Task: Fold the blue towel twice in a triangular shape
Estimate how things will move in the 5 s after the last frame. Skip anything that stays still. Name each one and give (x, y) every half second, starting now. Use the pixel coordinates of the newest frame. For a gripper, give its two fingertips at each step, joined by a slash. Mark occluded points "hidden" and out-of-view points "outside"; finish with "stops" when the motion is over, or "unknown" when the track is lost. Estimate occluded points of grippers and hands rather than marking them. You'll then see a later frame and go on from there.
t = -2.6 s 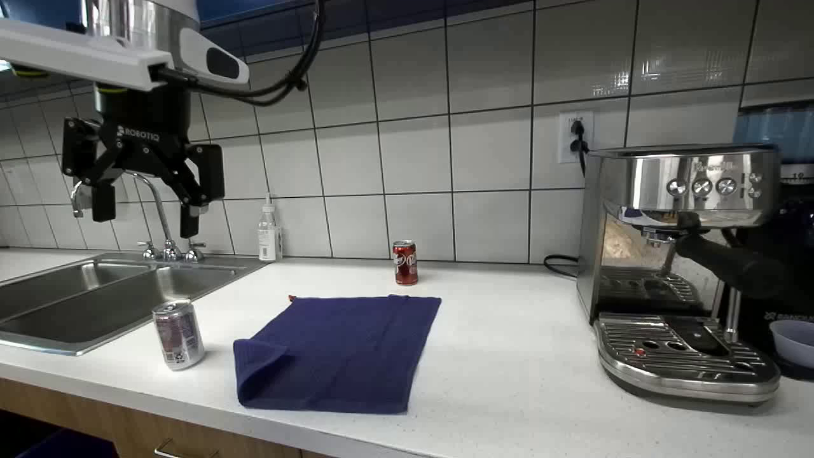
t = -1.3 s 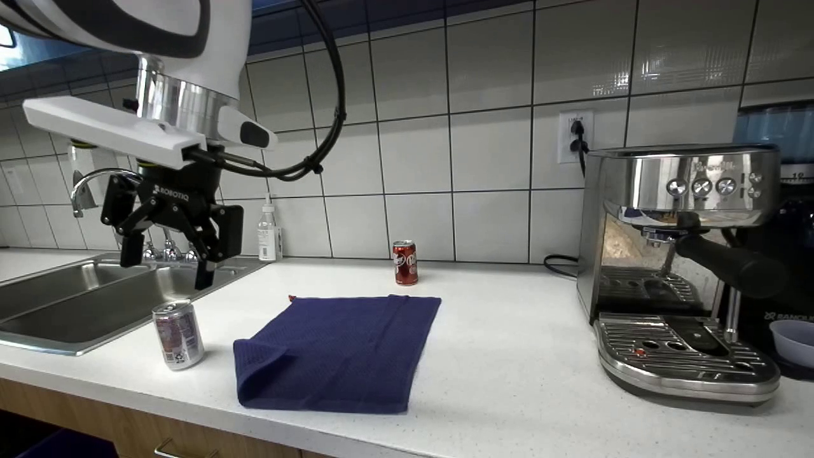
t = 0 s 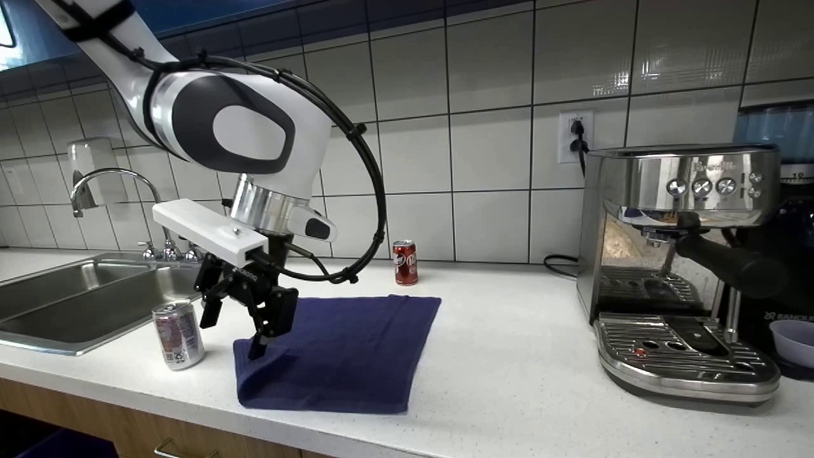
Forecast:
gripper: (256, 357)/(209, 330) (266, 365)/(222, 339) (270, 371)/(229, 346) (275, 376)/(235, 352) (273, 374)/(238, 354) (259, 373)/(248, 367) (255, 369)/(254, 368) (257, 341)/(256, 340) (268, 319)/(267, 319) (289, 307)/(287, 307) (304, 293)/(303, 292)

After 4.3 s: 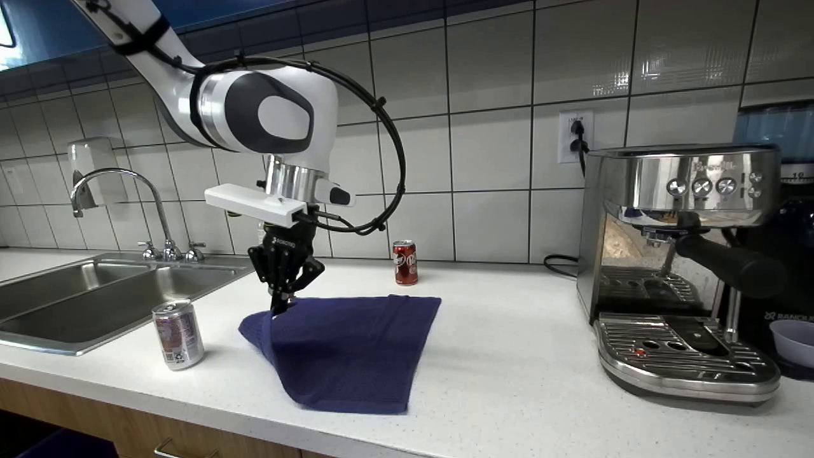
blue towel: (347, 349) (353, 346) (357, 344) (361, 342) (366, 340) (370, 339) (373, 339) stops
gripper: (279, 313)/(278, 313) (297, 299)/(296, 298) (313, 287)/(312, 286) (341, 280)/(340, 280) (362, 276)/(361, 275) (380, 270)/(379, 270) (394, 274)/(393, 274) (405, 281)/(404, 281) (413, 291)/(412, 291) (422, 292)/(421, 292) (432, 296)/(416, 291)

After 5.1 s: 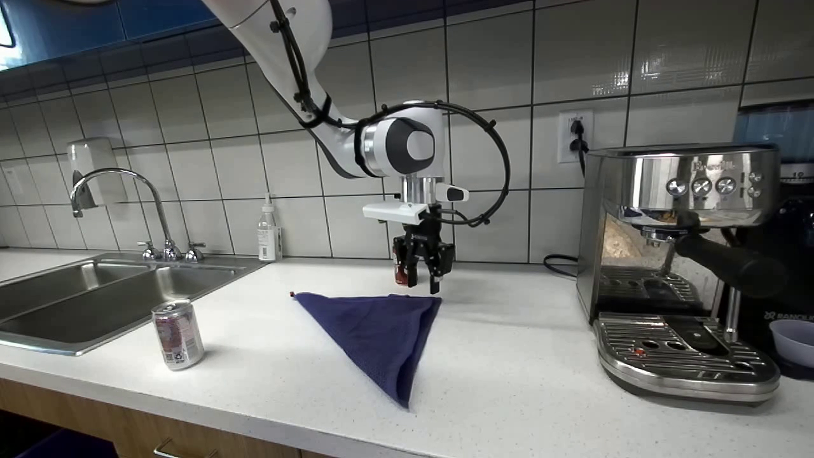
gripper: (435, 294)/(414, 289) (438, 279)/(402, 274) (426, 282)/(386, 278) (425, 283)/(386, 279) (426, 283)/(386, 279) (426, 283)/(386, 279) (426, 283)/(386, 279) (418, 272)/(379, 272) (392, 263)/(354, 266) (375, 263)/(337, 265) (360, 265)/(324, 267)

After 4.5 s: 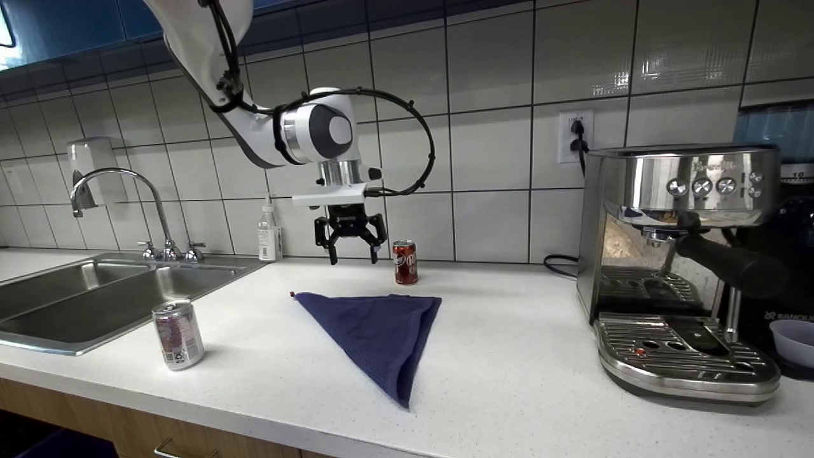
gripper: (374, 263)/(336, 265) (360, 266)/(323, 267) (359, 267)/(323, 268) (352, 276)/(321, 274) (329, 285)/(308, 279) (308, 287)/(298, 278) (297, 292)/(299, 281) (299, 295)/(306, 281) (301, 302)/(309, 288) (302, 305)/(310, 291) (304, 306)/(309, 297)

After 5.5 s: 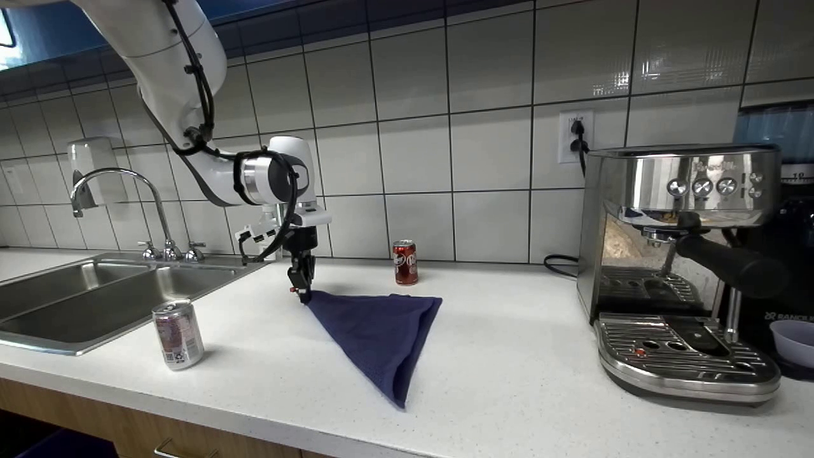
gripper: (307, 303)/(307, 302) (307, 299)/(307, 298) (310, 292)/(310, 291) (313, 287)/(313, 287) (314, 282)/(314, 282) (318, 281)/(318, 281) (326, 276)/(327, 275) (336, 276)/(336, 276) (339, 278)/(339, 277) (351, 276)/(352, 275) (358, 273)/(359, 273)

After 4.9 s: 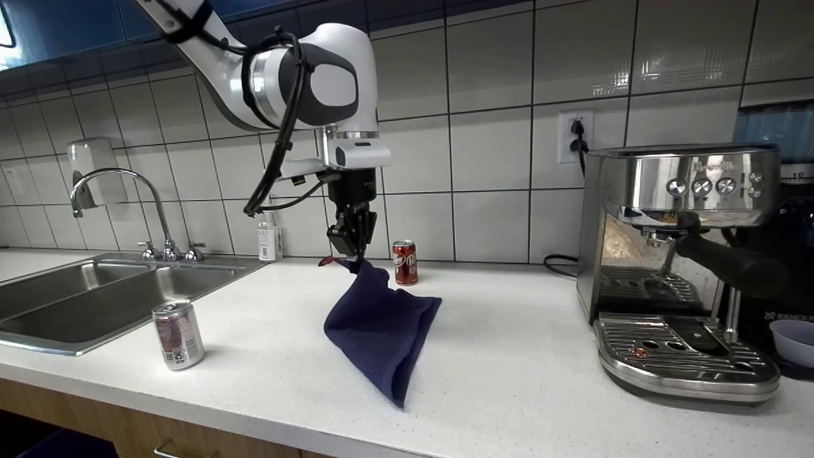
gripper: (358, 274)/(358, 273) (360, 276)/(361, 276) (365, 288)/(366, 288) (367, 296)/(368, 295) (362, 303)/(371, 296) (354, 304)/(377, 284) (353, 306)/(378, 284) (351, 308)/(370, 284) (340, 310)/(350, 285) (321, 309)/(321, 288) (302, 308)/(289, 292)

